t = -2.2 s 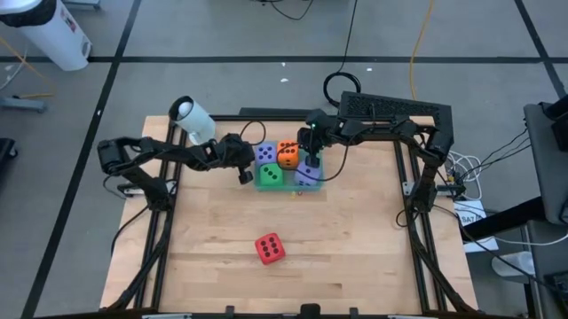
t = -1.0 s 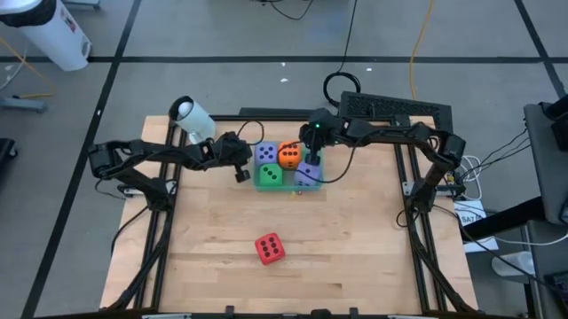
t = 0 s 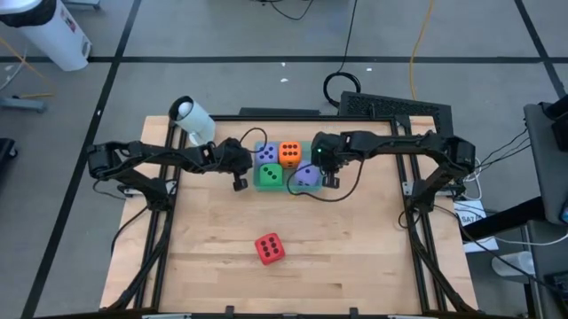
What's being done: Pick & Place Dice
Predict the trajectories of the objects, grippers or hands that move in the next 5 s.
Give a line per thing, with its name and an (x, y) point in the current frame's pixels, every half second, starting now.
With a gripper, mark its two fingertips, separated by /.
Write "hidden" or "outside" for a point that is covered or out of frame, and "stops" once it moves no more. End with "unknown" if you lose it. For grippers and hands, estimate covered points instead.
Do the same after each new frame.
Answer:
purple die with one pip on top: (307, 174) (304, 172) (302, 171) (299, 170) (299, 170) (299, 169) (298, 170) (297, 171) (293, 172) stops
robot's right gripper: (322, 165)/(322, 165) (318, 172)/(318, 172) (312, 176)/(312, 176) (301, 179)/(301, 179) (302, 181)/(302, 181) (324, 164)/(324, 164) (337, 167)/(337, 167) (328, 167)/(328, 167) (324, 168)/(324, 168) (321, 172)/(321, 172) (322, 172)/(322, 172)

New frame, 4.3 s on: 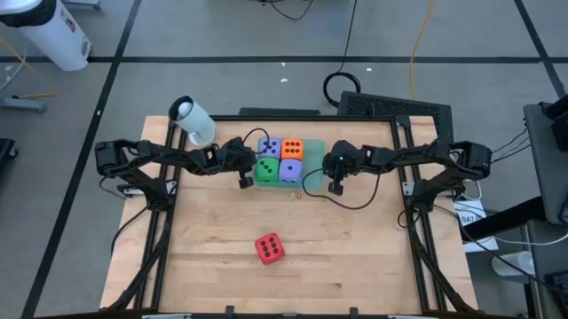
robot's left gripper: (258, 162)/(258, 163) (257, 161)/(257, 162) (253, 162)/(253, 162) (252, 173)/(252, 173) (249, 210)/(248, 210) (253, 193)/(253, 193) (257, 168)/(257, 169) (250, 164)/(250, 165) stops
robot's right gripper: (320, 172)/(320, 172) (321, 172)/(321, 172) (324, 174)/(324, 174) (325, 169)/(325, 169) (318, 162)/(318, 162) (308, 173)/(308, 173) (286, 195)/(285, 193) (279, 234)/(270, 211) (280, 249)/(268, 225) (275, 252)/(265, 228) (274, 257)/(264, 234)

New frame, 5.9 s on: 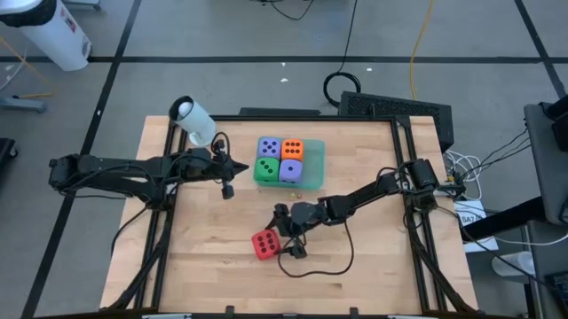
red die: (266, 244) (264, 246) (269, 235) (277, 210) (280, 208) (295, 178) (308, 155) (307, 164) (306, 170) stops
purple die with one pip on top: (290, 172) (290, 172) (290, 172) (290, 172) (290, 172) (290, 172) (290, 172) (288, 173) (285, 173) (280, 172) (279, 172)
robot's right gripper: (274, 253)/(265, 230) (272, 255)/(262, 232) (279, 242)/(268, 218) (286, 222)/(281, 195) (289, 217)/(284, 190) (301, 177)/(305, 150) (308, 166)/(314, 144) (310, 175)/(312, 153) (305, 178)/(307, 156) stops

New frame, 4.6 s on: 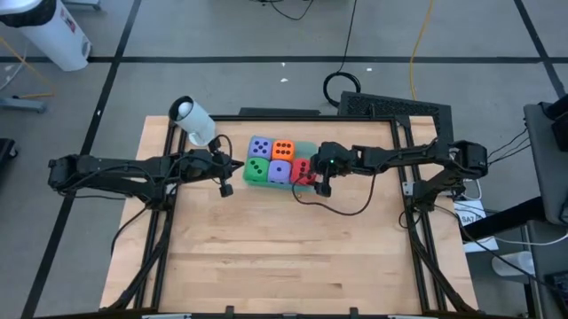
robot's left gripper: (244, 163)/(245, 164) (244, 163)/(245, 164) (245, 164)/(245, 166) (262, 172)/(262, 173) (272, 180)/(272, 180) (294, 181)/(294, 181) (306, 173)/(306, 173) (303, 175)/(303, 175) (302, 177)/(302, 177) (302, 176)/(302, 177) (300, 169)/(300, 169)
robot's right gripper: (307, 183)/(309, 162) (305, 182)/(308, 161) (305, 181)/(310, 161) (308, 182)/(314, 163) (308, 182)/(313, 163) (308, 182)/(312, 163) (308, 184)/(311, 164) (307, 182)/(311, 162) (307, 186)/(310, 165) (308, 178)/(312, 156) (310, 172)/(315, 150)

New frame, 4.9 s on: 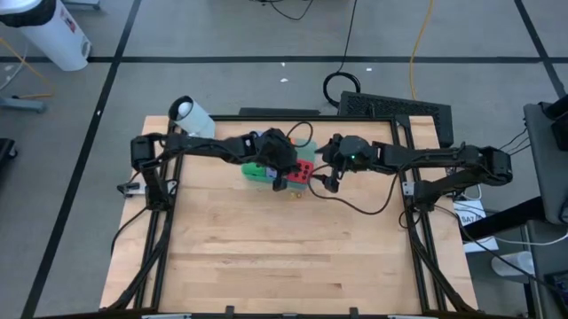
robot's left gripper: (301, 170)/(301, 170) (294, 160)/(294, 160) (251, 152)/(251, 152) (230, 139)/(231, 139) (231, 139)/(231, 140) (232, 141)/(232, 141) (236, 144)/(236, 144) (237, 144)/(237, 144) (237, 144)/(237, 144) (235, 150)/(235, 150) (242, 151)/(242, 151)
robot's right gripper: (310, 174)/(314, 152) (308, 169)/(314, 147) (324, 176)/(328, 153) (299, 166)/(307, 148) (299, 165)/(299, 164) (301, 163)/(301, 163) (298, 161)/(298, 161) (294, 159)/(294, 159) (296, 169)/(296, 169) (301, 169)/(301, 169) (305, 165)/(305, 165)

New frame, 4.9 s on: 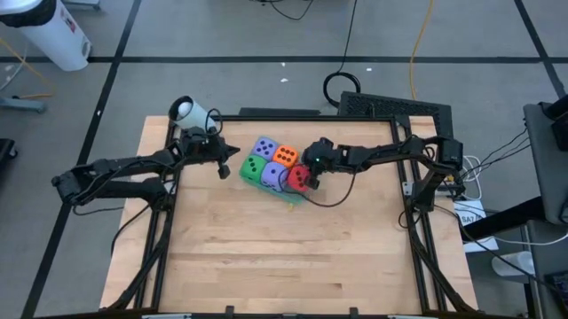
robot's left gripper: (241, 150)/(241, 150) (242, 151)/(242, 151) (238, 159)/(239, 159) (241, 161)/(241, 161) (244, 163)/(244, 163) (245, 164)/(245, 164) (245, 164)/(245, 164) (246, 160)/(246, 160) (245, 155)/(245, 155) stops
robot's right gripper: (305, 163)/(305, 163) (297, 159)/(297, 159) (292, 170)/(292, 170) (288, 184)/(288, 184) (287, 187)/(287, 187) (288, 177)/(288, 177) (288, 187)/(288, 187) (285, 179)/(285, 179) (282, 201)/(282, 201) (283, 199)/(283, 199) (287, 191)/(287, 191)

